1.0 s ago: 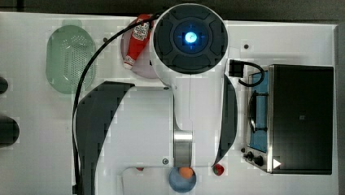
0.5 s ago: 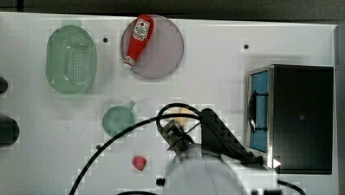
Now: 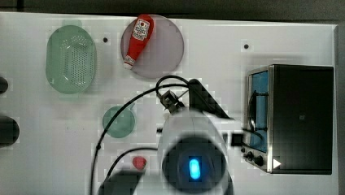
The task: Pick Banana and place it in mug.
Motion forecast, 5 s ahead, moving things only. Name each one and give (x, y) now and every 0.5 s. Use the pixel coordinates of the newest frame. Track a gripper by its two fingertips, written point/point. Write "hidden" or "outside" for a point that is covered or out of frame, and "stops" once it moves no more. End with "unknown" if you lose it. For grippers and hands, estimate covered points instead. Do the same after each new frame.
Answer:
yellow peeled toy banana: hidden (180, 117) (180, 117) (176, 122) (175, 123) (175, 122) hidden hidden (91, 117) hidden hidden
gripper: (196, 129)/(175, 104) (192, 140)/(177, 122) (193, 124)/(179, 106) (186, 124)/(175, 112) (181, 120)/(176, 114) (183, 116)/(177, 109) (181, 123)/(172, 113) (112, 132)/(104, 123) (81, 134)/(74, 124) (108, 126)/(103, 118) (111, 139)/(100, 119)

